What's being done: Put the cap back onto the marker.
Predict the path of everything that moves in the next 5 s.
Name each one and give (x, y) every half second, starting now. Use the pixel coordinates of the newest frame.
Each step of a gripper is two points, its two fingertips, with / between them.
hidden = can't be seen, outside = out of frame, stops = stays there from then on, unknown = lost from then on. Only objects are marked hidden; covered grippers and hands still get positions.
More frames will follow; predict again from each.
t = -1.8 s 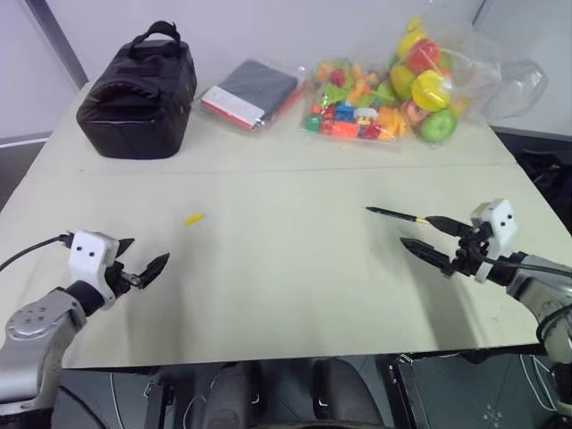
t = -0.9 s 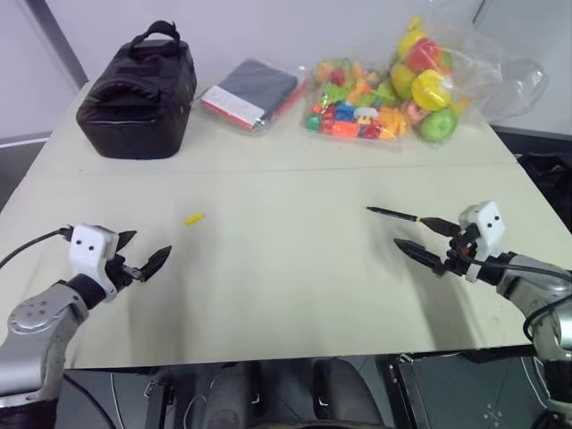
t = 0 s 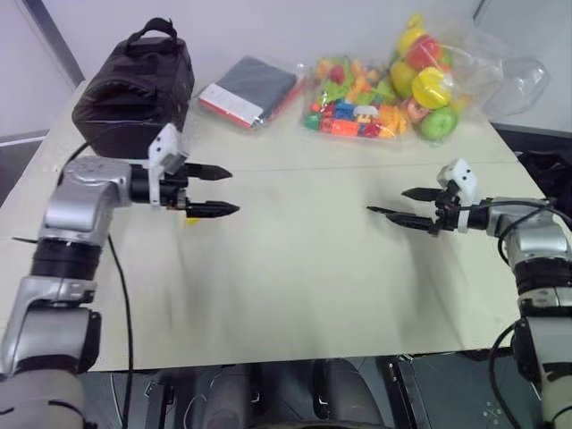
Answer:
black marker with yellow tip: (397, 214) (397, 214) (397, 214) (396, 215) (396, 216) (396, 216) (397, 215) (376, 198) (339, 196) (325, 200) (330, 198)
left gripper: (232, 175)/(240, 208) (241, 186)/(249, 217) (235, 183)/(245, 214) (233, 182)/(244, 213) (232, 181)/(244, 211) (230, 180)/(243, 209) (229, 178)/(242, 209) (183, 192)/(200, 223) (157, 199)/(179, 224) (170, 198)/(190, 215) (183, 206)/(195, 218)
right gripper: (400, 193)/(385, 215) (397, 198)/(383, 221) (390, 198)/(374, 222) (388, 200)/(374, 222) (386, 202)/(374, 222) (384, 204)/(374, 217) (382, 206)/(378, 213) (360, 191)/(357, 197) (322, 190)/(321, 197) (308, 194)/(306, 201) (313, 191)/(311, 199)

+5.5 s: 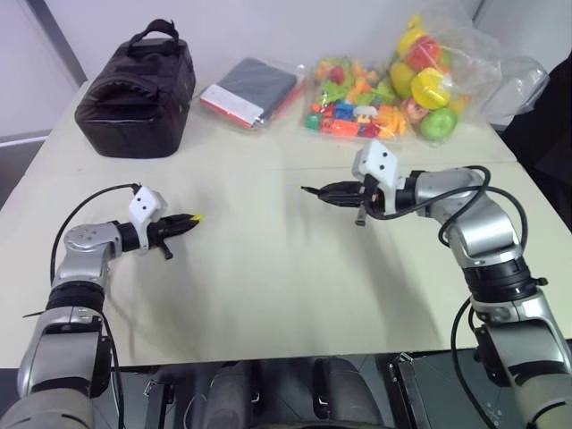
black marker with yellow tip: (335, 197) (339, 179) (331, 182) (325, 184) (322, 184) (322, 184) (321, 185) (320, 187) (320, 189) (320, 190) (321, 193)
yellow marker cap: (194, 218) (233, 186) (266, 183) (275, 181) (276, 180) (275, 180) (277, 181) (280, 183) (282, 186) (284, 189) (286, 192)
left gripper: (197, 215)/(199, 222) (237, 183)/(239, 191) (270, 180)/(271, 188) (279, 178)/(279, 187) (279, 177)/(280, 185) (278, 177)/(279, 185) (280, 178)/(281, 186) (283, 180)/(284, 189) (286, 183)/(287, 192) (289, 185)/(289, 194) (290, 188)/(290, 197)
right gripper: (319, 189)/(316, 197) (324, 173)/(322, 181) (315, 176)/(314, 184) (309, 178)/(307, 186) (306, 178)/(305, 187) (306, 178)/(305, 187) (305, 180)/(304, 188) (304, 182)/(304, 190) (304, 184)/(303, 192) (303, 186)/(303, 194) (304, 189)/(304, 197)

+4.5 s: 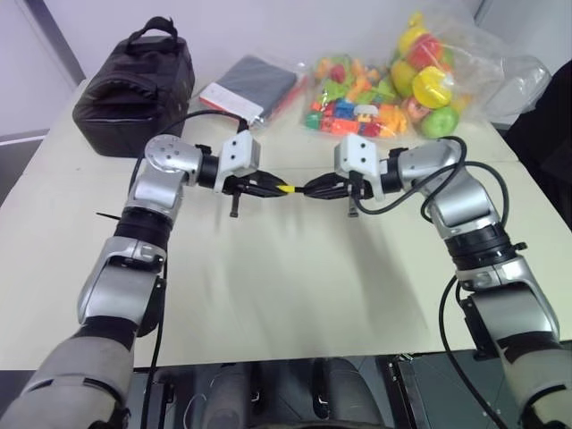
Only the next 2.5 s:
black marker with yellow tip: (320, 190) (321, 193) (322, 196) (323, 198) (323, 193) (353, 197)
yellow marker cap: (284, 189) (286, 192) (287, 195) (288, 196) (288, 190) (322, 189)
left gripper: (289, 185)/(289, 194) (290, 188)/(290, 197) (291, 191)/(291, 200) (291, 192)/(291, 201) (300, 188)/(298, 218) (242, 161)/(255, 194)
right gripper: (303, 186)/(303, 194) (304, 189)/(304, 197) (305, 192)/(304, 200) (306, 193)/(305, 201) (306, 188)/(305, 196) (339, 190)/(337, 198)

